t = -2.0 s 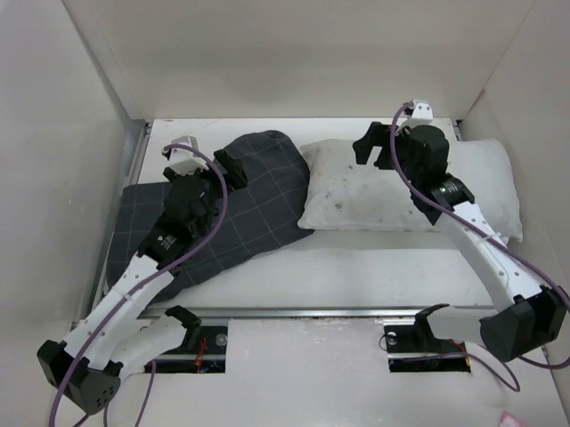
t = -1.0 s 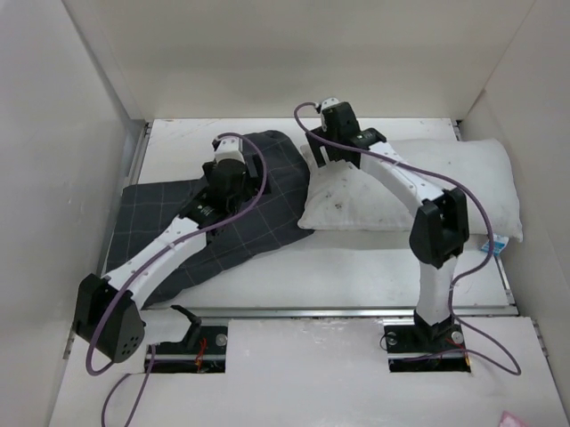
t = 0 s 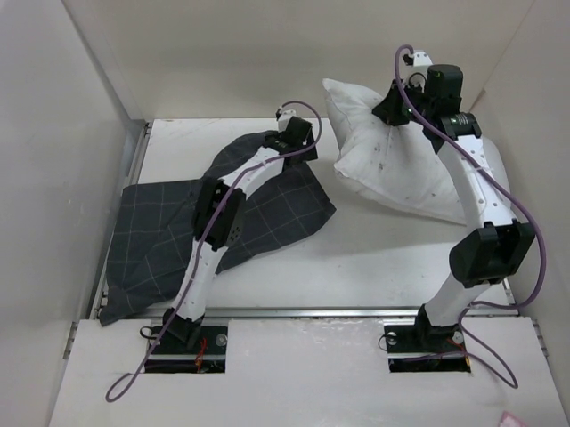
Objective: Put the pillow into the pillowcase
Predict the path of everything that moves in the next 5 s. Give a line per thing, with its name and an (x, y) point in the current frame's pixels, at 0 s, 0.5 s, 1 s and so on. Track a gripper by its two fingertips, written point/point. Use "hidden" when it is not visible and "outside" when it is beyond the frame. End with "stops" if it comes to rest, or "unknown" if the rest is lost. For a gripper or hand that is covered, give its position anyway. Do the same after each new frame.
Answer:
dark grey checked pillowcase: (210, 222) (210, 222) (211, 223) (211, 223) (211, 225) (211, 229) (209, 237) stops
robot's left gripper: (281, 160)/(308, 155) (281, 167)/(303, 160) (282, 170)/(289, 169) (291, 164)/(294, 164) (307, 178)/(330, 179) (310, 226)/(319, 229) (296, 225)/(318, 230) (300, 212)/(321, 215) (305, 217)/(324, 219) (312, 218)/(315, 218) (314, 206)/(319, 206)
robot's right gripper: (375, 109)/(375, 109) (368, 114)/(368, 114) (369, 118)/(369, 118) (370, 123)/(370, 123) (384, 121)/(384, 121) (391, 118)/(391, 118) (371, 129)/(371, 129) (371, 124)/(371, 124) (373, 121)/(373, 121) (375, 121)/(375, 121) (372, 126)/(372, 126)

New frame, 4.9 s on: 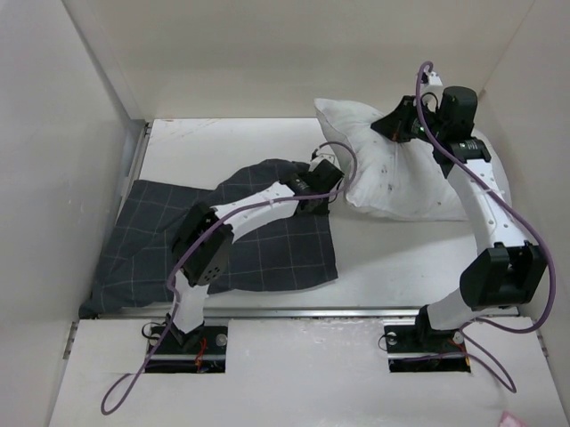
white pillow: (417, 165) (417, 165) (417, 166) (418, 166) (418, 167) (413, 178) (408, 189) (390, 179) (376, 172) (368, 178) (357, 178)
dark grey checked pillowcase: (211, 238) (211, 238) (211, 238) (211, 238) (211, 238) (210, 231) (209, 230) (206, 229) (202, 229) (197, 228) (194, 225)
robot's left gripper: (315, 208)/(319, 209) (314, 204)/(325, 206) (298, 183)/(318, 179) (307, 180)/(315, 178) (307, 181)/(309, 180) (283, 139)/(285, 139) (280, 151)/(282, 151) (287, 165)/(289, 165) (277, 162)/(279, 163) (269, 150)/(271, 150) (284, 145)/(286, 146)
robot's right gripper: (373, 124)/(373, 124) (371, 127)/(371, 127) (373, 127)/(373, 127) (372, 129)/(372, 129) (372, 129)/(372, 129) (360, 144)/(360, 144) (336, 184)/(336, 184) (312, 157)/(312, 157) (293, 159)/(293, 159) (296, 182)/(296, 182) (274, 184)/(274, 184)

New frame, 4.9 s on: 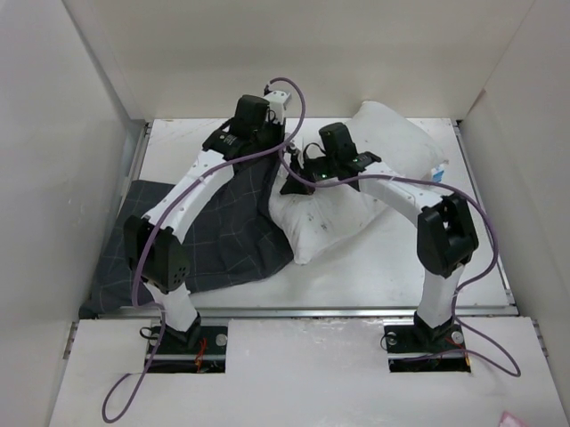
white pillow: (358, 181) (354, 168) (358, 158) (361, 150) (356, 150) (355, 161) (358, 179) (359, 190) (356, 176) (358, 169) (362, 167)
dark grey checked pillowcase: (195, 228) (187, 211) (195, 195) (204, 182) (204, 181) (200, 194) (207, 212) (216, 222) (211, 221) stops
robot's left gripper: (285, 149)/(287, 149) (292, 172)/(293, 173) (266, 176)/(268, 176) (252, 177)/(255, 177) (270, 176)/(272, 177) (241, 142)/(243, 142) (247, 130)/(249, 130) (264, 128)/(266, 129) (274, 152)/(276, 152) (242, 143)/(276, 147) (220, 200)/(251, 192)
robot's right gripper: (279, 191)/(279, 191) (280, 151)/(280, 151) (293, 130)/(293, 130) (308, 109)/(308, 109) (298, 102)/(298, 102) (290, 149)/(290, 149) (300, 200)/(301, 200) (309, 197)/(309, 197) (289, 159)/(289, 159) (281, 157)/(307, 148) (287, 180)/(308, 155)

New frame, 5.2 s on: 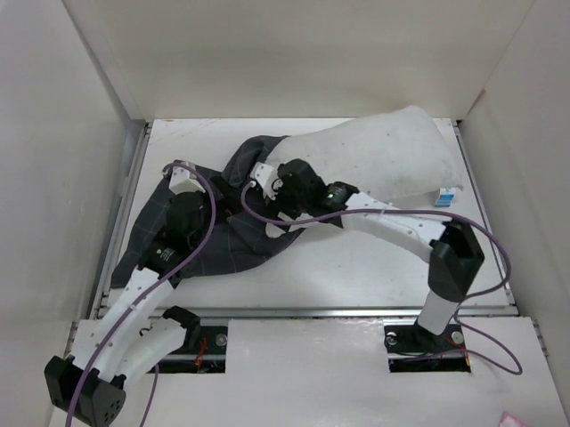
white pillow: (363, 165) (363, 164) (367, 158) (367, 158) (368, 157) (369, 157) (368, 155) (368, 162) (376, 159) (382, 156) (382, 156)
dark grey checked pillowcase: (210, 218) (211, 215) (219, 212) (219, 212) (219, 212) (219, 212) (220, 212) (214, 215) (219, 211) (227, 207) (227, 206)
robot's left gripper: (211, 202)/(241, 190) (219, 205)/(247, 194) (243, 203)/(266, 192) (254, 195)/(274, 183) (253, 198)/(270, 188) (267, 179)/(269, 178) (271, 190)/(272, 190) (280, 178)/(282, 178) (281, 181)/(290, 181) (282, 191)/(298, 191) (291, 216)/(298, 215)
robot's right gripper: (275, 216)/(289, 189) (289, 192)/(289, 192) (297, 161)/(297, 161) (297, 162)/(297, 162) (299, 160)/(299, 160) (297, 163)/(297, 163) (286, 151)/(286, 151) (278, 184)/(278, 184) (282, 187)/(304, 175) (301, 169)/(327, 159) (305, 206)/(324, 199)

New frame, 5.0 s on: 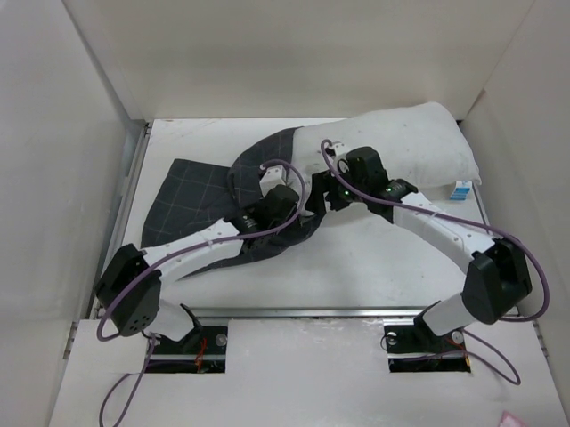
white pillow: (382, 156) (382, 156) (380, 154) (380, 154) (380, 154) (377, 160) (377, 162) stops
dark grey checked pillowcase: (227, 206) (227, 206) (226, 203) (226, 204) (226, 204) (222, 213) stops
robot's left gripper: (291, 216)/(298, 215) (290, 210)/(292, 209) (291, 194)/(293, 194) (274, 197)/(297, 192) (277, 191)/(279, 190) (304, 145)/(306, 145) (301, 175)/(304, 175) (292, 170)/(294, 170) (278, 180)/(297, 178) (243, 157)/(272, 149) (259, 159)/(282, 159)
robot's right gripper: (305, 206)/(324, 199) (295, 207)/(312, 205) (297, 193)/(297, 193) (298, 193)/(298, 193) (298, 196)/(298, 196) (291, 196)/(291, 196) (298, 203)/(317, 192) (314, 167)/(337, 154) (301, 178)/(301, 178) stops

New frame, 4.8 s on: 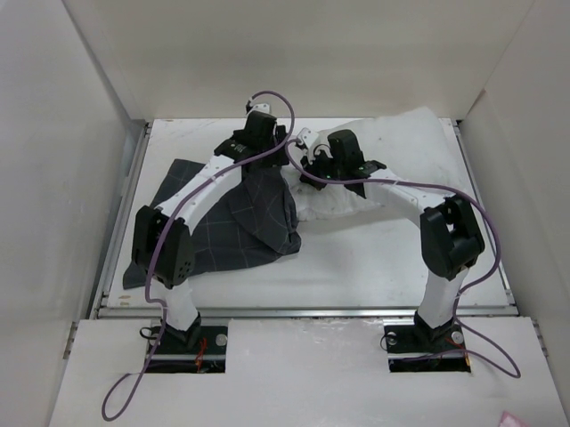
white pillow: (374, 165) (374, 165) (372, 169) (370, 171) (369, 172) (361, 187) (353, 189) (353, 190) (349, 188) (342, 201) (358, 208)
dark grey checked pillowcase: (219, 213) (219, 213) (217, 220) (214, 224) (211, 224) (201, 229) (188, 230) (187, 230) (185, 229) (199, 197) (231, 168)
robot's left gripper: (255, 159)/(282, 158) (265, 163)/(267, 163) (271, 134)/(273, 134) (263, 170)/(296, 175) (258, 173)/(260, 174) (285, 142)/(287, 142) (297, 167)/(299, 167) (288, 170)/(290, 170) (284, 172)/(286, 172) (312, 125)/(314, 126) (315, 176)/(317, 176)
robot's right gripper: (300, 179)/(300, 179) (301, 179)/(301, 179) (301, 177)/(301, 177) (299, 181)/(299, 181) (299, 186)/(299, 186) (285, 199)/(285, 199) (273, 196)/(279, 184) (305, 188)/(322, 164) (296, 191)/(297, 190) (317, 151)/(317, 151) (323, 151)/(323, 151)

